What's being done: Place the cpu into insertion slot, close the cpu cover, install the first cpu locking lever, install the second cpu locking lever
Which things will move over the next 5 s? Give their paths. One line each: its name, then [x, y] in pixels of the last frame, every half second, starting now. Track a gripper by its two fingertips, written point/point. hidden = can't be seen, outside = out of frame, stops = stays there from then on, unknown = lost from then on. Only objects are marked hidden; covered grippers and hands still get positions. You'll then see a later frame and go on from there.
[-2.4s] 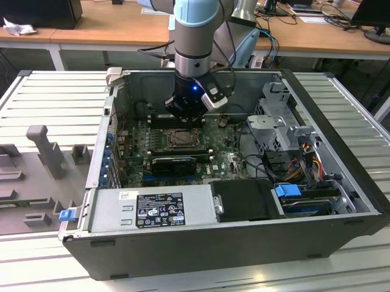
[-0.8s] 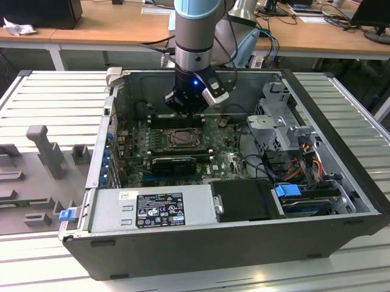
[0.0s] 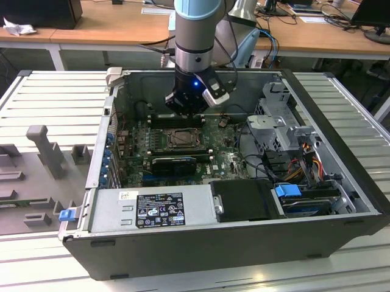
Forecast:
gripper: [189, 124]/[189, 124] [189, 126]/[189, 126] [189, 127]/[189, 127] [190, 127]/[189, 127] [190, 125]/[190, 125] [190, 129]/[190, 129] [191, 125]/[191, 125] [191, 131]/[191, 131] [192, 140]/[192, 140] [191, 141]/[190, 141] [182, 140]/[182, 140]

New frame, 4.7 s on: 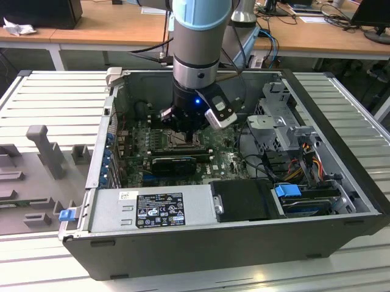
second metal CPU locking lever: [184, 141] [183, 144] [182, 146] [182, 147] [182, 148] [182, 148] [182, 148] [182, 148] [182, 148] hidden hidden
gripper: [188, 140]/[188, 140] [181, 141]/[181, 141] [179, 144]/[178, 144] [176, 147]/[175, 147] [173, 146]/[172, 146] [171, 147]/[171, 147] [171, 146]/[171, 146] [170, 147]/[169, 147] stops

